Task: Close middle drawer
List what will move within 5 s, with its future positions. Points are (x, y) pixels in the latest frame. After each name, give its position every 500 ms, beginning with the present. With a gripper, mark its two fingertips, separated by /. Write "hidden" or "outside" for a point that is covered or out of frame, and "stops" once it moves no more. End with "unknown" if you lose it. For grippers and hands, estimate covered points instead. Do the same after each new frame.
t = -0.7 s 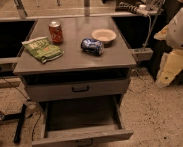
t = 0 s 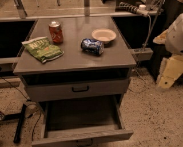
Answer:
robot gripper: (153, 41)/(159, 90) (148, 59)/(153, 106) (143, 77)/(147, 122) (136, 97)/(139, 131) (132, 113)/(133, 127) (129, 121)/(131, 125) (129, 122)/(130, 126) (127, 124)/(128, 128) (124, 128)/(125, 133) (120, 131)/(121, 135) (118, 132)/(119, 136)

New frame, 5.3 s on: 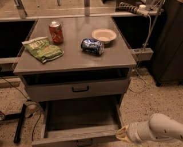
gray drawer with black handle: (82, 122) (82, 122) (82, 122) (82, 122) (82, 122) (82, 119) (81, 110) (81, 103) (81, 100) stops
robot gripper: (116, 133)/(116, 137) (113, 136)/(114, 140) (111, 140)/(112, 144) (111, 139)/(113, 145) (111, 138)/(114, 146) (110, 133)/(113, 146) (108, 120)/(107, 146) (103, 117)/(102, 127) (100, 108)/(100, 112) (102, 105)/(100, 120) (103, 105)/(102, 127)

